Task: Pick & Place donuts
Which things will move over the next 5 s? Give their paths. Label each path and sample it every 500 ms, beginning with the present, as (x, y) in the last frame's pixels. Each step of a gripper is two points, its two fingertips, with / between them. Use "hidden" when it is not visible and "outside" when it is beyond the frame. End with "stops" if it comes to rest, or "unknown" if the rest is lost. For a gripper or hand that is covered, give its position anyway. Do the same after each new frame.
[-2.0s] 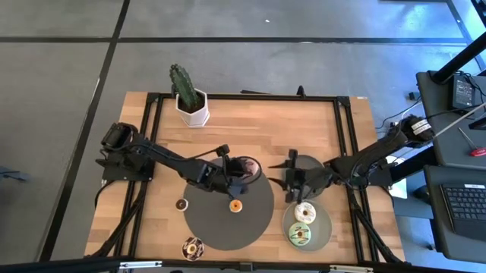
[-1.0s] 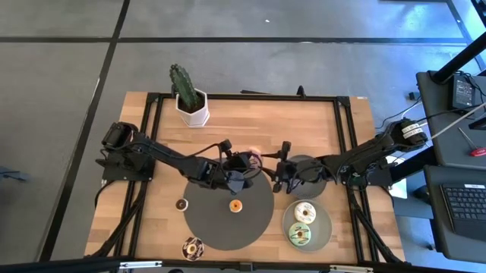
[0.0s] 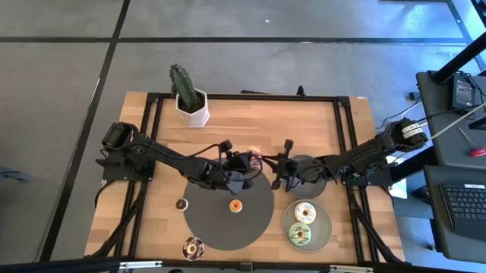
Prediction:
pink frosted donut: (254, 158) (277, 171) (300, 184) (316, 217) (321, 231) (320, 232) stops
robot's left gripper: (251, 153)/(252, 155) (246, 157)/(250, 165) (245, 158)/(249, 165) (247, 162)/(250, 169) (247, 162)/(251, 169) (247, 162)/(251, 169) (247, 162)/(250, 169) (243, 191)/(243, 199) (238, 197)/(238, 204) (238, 199)/(238, 204) (237, 201)/(237, 204)
robot's right gripper: (260, 157)/(260, 156) (271, 151)/(271, 150) (306, 180)/(306, 180) (325, 217)/(325, 216) (323, 230)/(323, 229) (323, 230)/(323, 228) (324, 230)/(323, 223) (307, 202)/(308, 195) (297, 193)/(299, 185) stops

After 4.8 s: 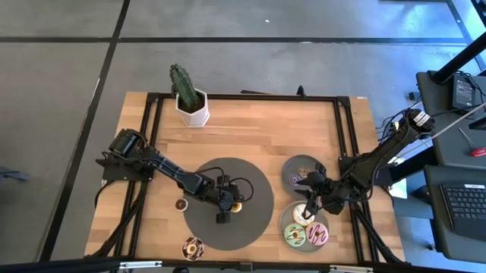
small orange donut: (235, 206) (244, 202) (249, 189) (255, 175) (257, 169) (257, 169) (267, 173) (284, 179) (301, 185) (303, 184) (305, 184)
robot's left gripper: (237, 201)/(237, 205) (246, 199)/(246, 199) (256, 174)/(256, 174) (255, 169)/(255, 169) (258, 166)/(258, 166) (258, 166)/(258, 167) (257, 167)/(258, 173) (250, 167)/(252, 175) (252, 170)/(253, 179) stops
robot's right gripper: (295, 190)/(297, 183) (289, 194)/(290, 186) (274, 183)/(275, 175) (261, 176)/(263, 168) (259, 172)/(261, 165) (260, 169)/(260, 169) (260, 170)/(260, 170) (269, 171)/(269, 171) (305, 183)/(305, 183) (310, 181)/(310, 181) (310, 182)/(310, 182)

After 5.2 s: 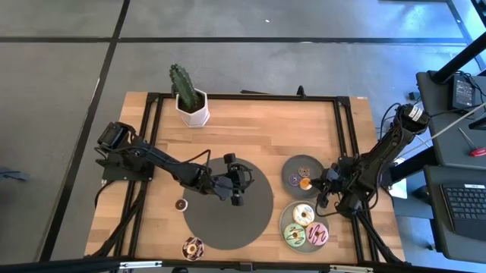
robot's left gripper: (252, 170)/(254, 179) (252, 170)/(254, 179) (232, 211)/(230, 218) (215, 227)/(213, 234) (197, 239)/(195, 244) (198, 240)/(196, 245) (197, 243)/(194, 250) (197, 240)/(195, 245) (198, 242)/(196, 246) (200, 242)/(199, 247) (201, 239)/(198, 249)
robot's right gripper: (310, 183)/(310, 181) (310, 182)/(312, 178) (305, 183)/(308, 177) (304, 180)/(306, 175) stops

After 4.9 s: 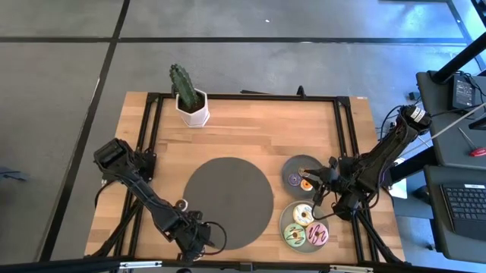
large chocolate drizzled donut: (194, 250) (193, 250) (193, 251) (193, 253) (194, 254) (196, 253) (221, 241) (256, 198) (261, 169) (262, 162) (263, 161)
robot's left gripper: (201, 240)/(199, 249) (198, 241)/(196, 252) (197, 241)/(194, 252) (199, 243)/(197, 253) (199, 244)/(197, 250) (199, 246)/(198, 248) (223, 233)/(223, 234) (257, 187)/(257, 188) (258, 161)/(259, 162) (259, 155)/(259, 155) (259, 155)/(260, 156)
robot's right gripper: (303, 177)/(305, 171) (302, 177)/(305, 171) (302, 177)/(305, 171) (303, 179)/(305, 173) (303, 179)/(305, 173) (303, 179)/(305, 173) (303, 179)/(305, 173) (300, 179)/(302, 172) (284, 171)/(286, 164) (269, 172)/(272, 161) (265, 170)/(268, 161)

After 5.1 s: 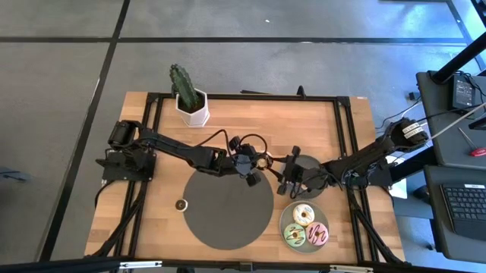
large chocolate drizzled donut: (264, 161) (264, 162) (265, 162) (265, 162) (265, 162) (266, 162) (278, 188) (302, 223) (306, 231) stops
robot's left gripper: (260, 156)/(260, 157) (264, 161)/(264, 162) (266, 163)/(266, 164) (266, 163)/(266, 164) (265, 161)/(266, 162) (263, 160)/(265, 167) (249, 162)/(251, 169) stops
robot's right gripper: (266, 167)/(269, 159) (266, 163)/(269, 157) (267, 162)/(269, 158) (268, 160)/(269, 157) (268, 158)/(268, 158) (269, 158)/(269, 158) (278, 178)/(278, 178) (300, 220)/(300, 220) (306, 223)/(306, 223) (306, 223)/(306, 222) (308, 224)/(307, 217)

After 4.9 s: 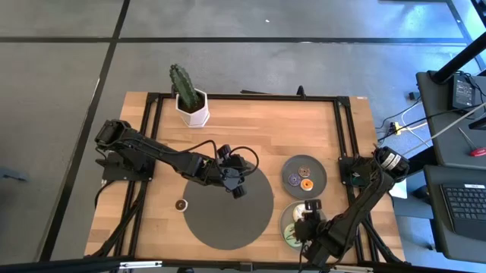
small brown and white donut: (181, 205) (181, 205) hidden hidden hidden hidden hidden hidden hidden hidden (237, 185)
robot's left gripper: (247, 164)/(249, 170) (224, 168)/(226, 174) (197, 191)/(199, 197) (186, 196)/(187, 201) (183, 201)/(183, 204) (183, 201)/(182, 205) (183, 199)/(183, 207) (181, 197)/(181, 205) (180, 201)/(180, 204) (198, 200)/(198, 201) (236, 183)/(236, 183)
robot's right gripper: (306, 225)/(306, 219) (302, 220)/(301, 211) (276, 224)/(271, 215) (269, 206)/(266, 198) (268, 205)/(265, 196) (268, 205)/(265, 196) (268, 204)/(265, 196) (269, 204)/(265, 196) (269, 204)/(265, 196) (271, 203)/(267, 195) (284, 198)/(280, 189)

